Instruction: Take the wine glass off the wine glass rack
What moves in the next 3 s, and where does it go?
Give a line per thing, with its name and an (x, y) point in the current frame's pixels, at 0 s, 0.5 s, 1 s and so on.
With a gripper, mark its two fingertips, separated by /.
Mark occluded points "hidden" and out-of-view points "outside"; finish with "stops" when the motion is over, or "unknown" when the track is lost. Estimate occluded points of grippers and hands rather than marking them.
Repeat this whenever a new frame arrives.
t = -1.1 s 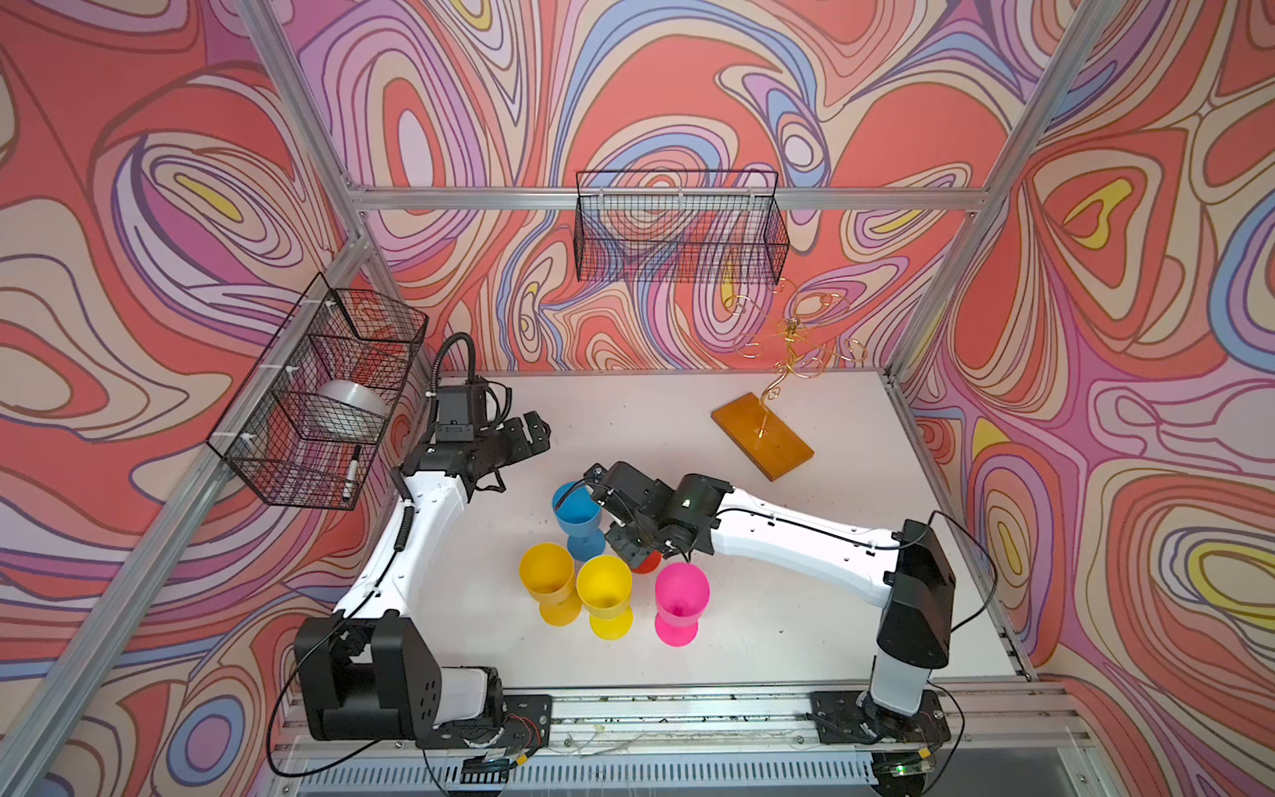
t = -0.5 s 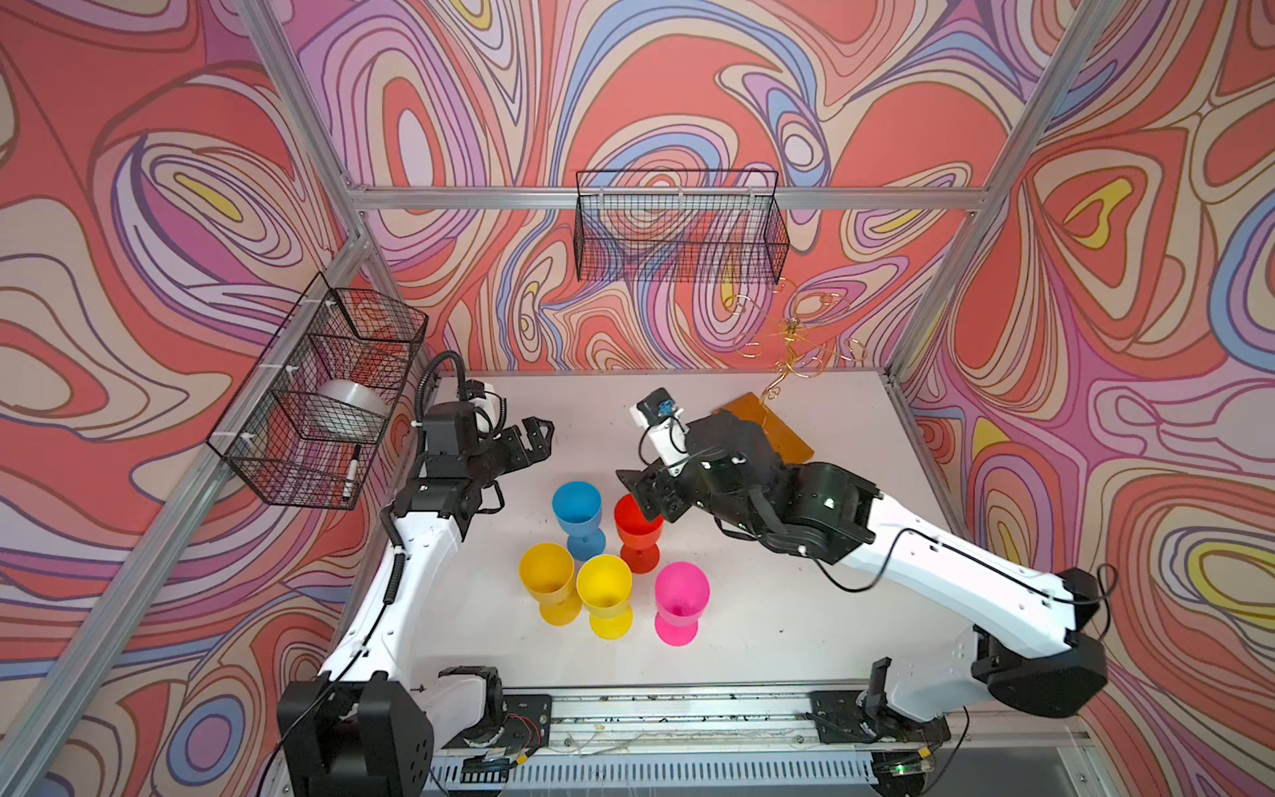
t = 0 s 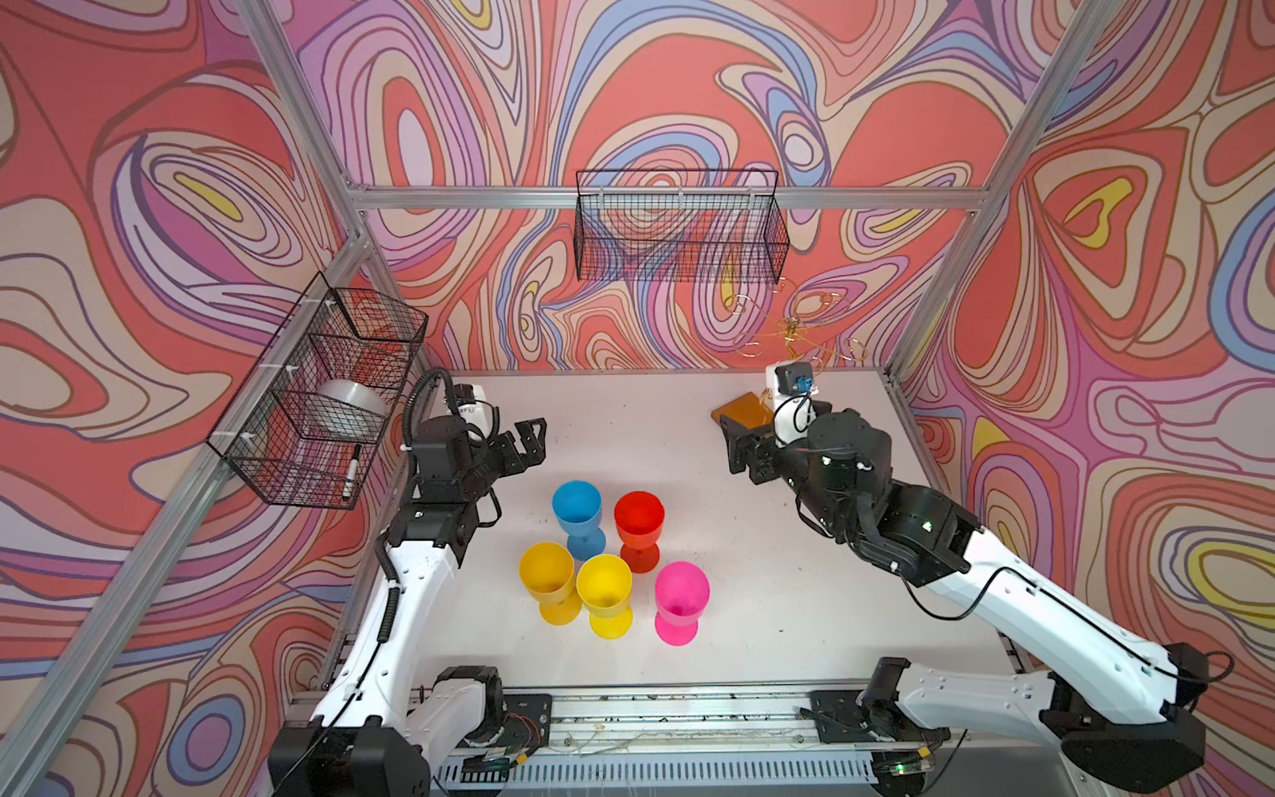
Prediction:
robot's left gripper: (495, 435)/(542, 423) (464, 450)/(517, 434) (447, 480)/(500, 464) (463, 483)/(514, 473) (476, 489)/(525, 482) stops
robot's right gripper: (721, 420)/(778, 403) (754, 470)/(805, 468) (815, 464)/(864, 476) (825, 467)/(870, 480) (825, 460)/(869, 471) stops

